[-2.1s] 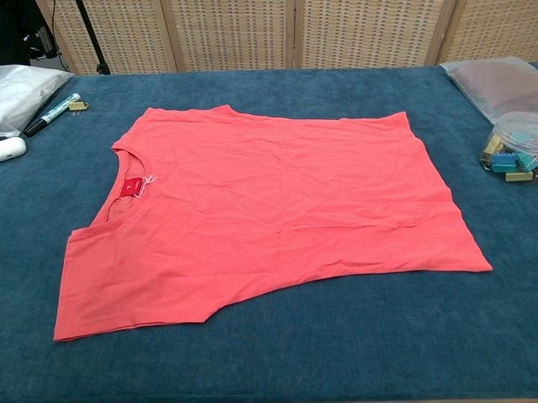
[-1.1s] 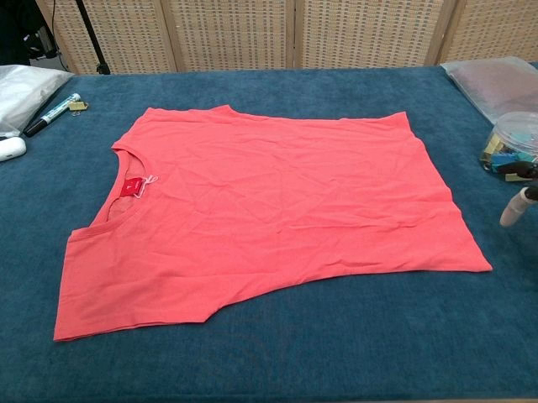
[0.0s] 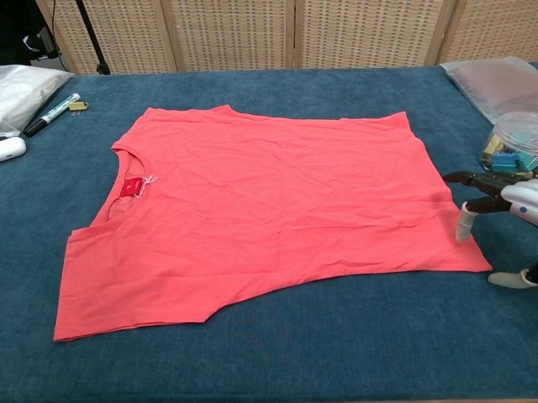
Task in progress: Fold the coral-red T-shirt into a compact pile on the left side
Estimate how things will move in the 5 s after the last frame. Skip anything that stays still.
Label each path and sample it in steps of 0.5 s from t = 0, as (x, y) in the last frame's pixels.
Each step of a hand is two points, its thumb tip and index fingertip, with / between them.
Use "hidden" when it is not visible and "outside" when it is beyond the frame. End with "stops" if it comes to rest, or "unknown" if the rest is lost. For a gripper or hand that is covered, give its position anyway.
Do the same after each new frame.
left robot hand: outside outside outside outside outside outside outside outside (10, 340)/(61, 279) (47, 338)/(88, 292) (74, 333)/(106, 305)
right robot hand: (490, 278)/(461, 240) (480, 276)/(460, 245) (476, 273)/(467, 248) (474, 270)/(467, 246) (471, 263)/(467, 241) (468, 249)/(467, 240) (475, 246)/(474, 239) (481, 242)/(479, 235) (485, 238)/(482, 230) stops

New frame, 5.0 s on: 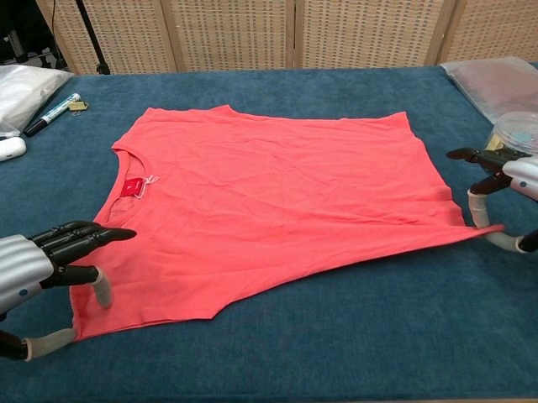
coral-red T-shirt: (257, 207) (257, 207) (255, 207) (255, 207) (255, 206) (253, 204) (248, 222) (245, 261) (247, 290) (254, 282) (263, 245)
left robot hand: (74, 333)/(106, 305) (67, 334)/(94, 310) (66, 333)/(75, 321) (68, 320)/(73, 310) (71, 310)/(73, 301) (50, 310)/(55, 298) (21, 328)/(29, 316) (0, 363)/(0, 346) (0, 400)/(0, 383) (10, 349)/(14, 331) (50, 239)/(59, 224)
right robot hand: (486, 235)/(483, 228) (487, 232)/(485, 225) (487, 232)/(485, 224) (487, 232)/(485, 225) (487, 233)/(484, 226) (490, 245)/(487, 237) (503, 269)/(499, 260) (536, 338)/(530, 326) (536, 380)/(536, 365) (529, 337)/(526, 325) (499, 236)/(494, 229)

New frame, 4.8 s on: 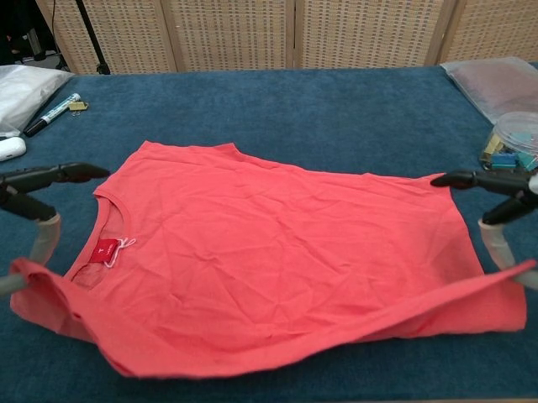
coral-red T-shirt: (262, 263) (265, 218) (282, 205) stops
clear jar of binder clips: (516, 147) (516, 147) (516, 147) (523, 151) stops
left robot hand: (24, 280)/(36, 264) (88, 178)/(92, 165) (124, 157)/(127, 145) (131, 151)/(134, 139) (136, 145)/(138, 132) (138, 143)/(139, 131) (117, 117)/(140, 105) (93, 126)/(123, 104) (74, 179)/(113, 120) (87, 203)/(133, 140) (106, 200)/(139, 159)
right robot hand: (514, 275)/(509, 268) (476, 178)/(472, 170) (473, 175)/(472, 167) (487, 194)/(457, 141) (510, 192)/(470, 106) (534, 179)/(498, 81) (536, 171)/(505, 73) stops

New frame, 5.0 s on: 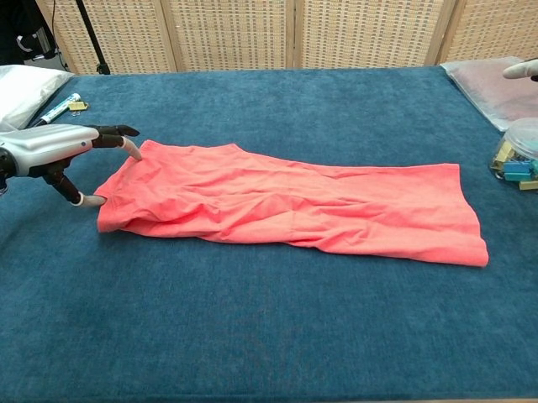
coral-red T-shirt: (282, 203) (284, 203) (284, 203) (265, 203) (147, 198) (69, 195) (48, 198) (68, 191) (89, 190) (99, 198) (101, 199)
left robot hand: (105, 201)/(140, 159) (112, 197)/(136, 171) (112, 185)/(125, 170) (103, 181)/(118, 165) outside outside outside outside (97, 143)/(112, 133) (151, 171)/(168, 166) (169, 179)/(189, 165)
right robot hand: (536, 171)/(504, 74) (536, 171)/(504, 73) (536, 170)/(504, 72) (536, 171)/(504, 72) (536, 172)/(500, 75) (536, 178)/(494, 81) (536, 177)/(495, 80) (536, 173)/(499, 75) (536, 169)/(503, 71) (536, 166)/(506, 67) (536, 165)/(508, 66)

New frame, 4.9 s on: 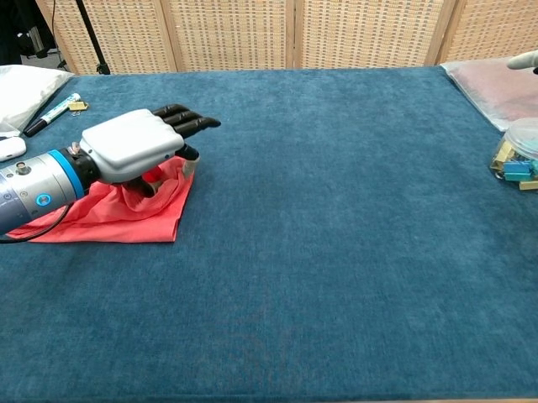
left robot hand: (168, 180)/(185, 175) (172, 177)/(213, 99) (114, 151)/(144, 72) (127, 171)/(160, 95) (137, 200)/(181, 126) (151, 217)/(200, 145) (152, 202)/(193, 123) (140, 160)/(169, 79) (145, 152)/(167, 76) (150, 168)/(167, 100) (156, 163)/(171, 95)
right robot hand: (536, 164)/(509, 65) (536, 170)/(504, 72) (536, 177)/(498, 80) (536, 181)/(497, 84) (536, 182)/(497, 85) (536, 183)/(497, 86) (536, 184)/(496, 87) (536, 185)/(496, 89) (536, 185)/(499, 88) (536, 185)/(502, 89) (536, 183)/(503, 87)

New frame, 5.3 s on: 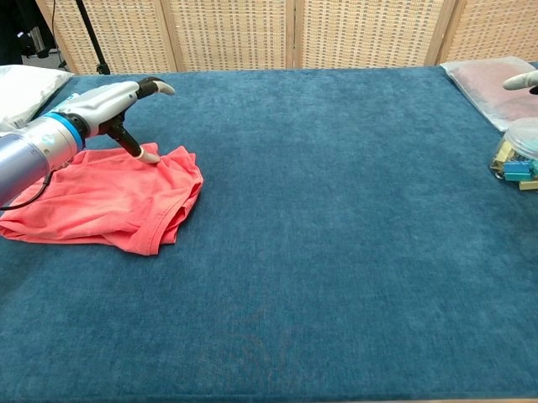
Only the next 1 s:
left robot hand: (159, 160)/(174, 92) (129, 120)/(136, 40) (16, 114)/(24, 9)
right robot hand: (536, 182)/(504, 86) (536, 175)/(507, 79) (536, 144)/(530, 46)

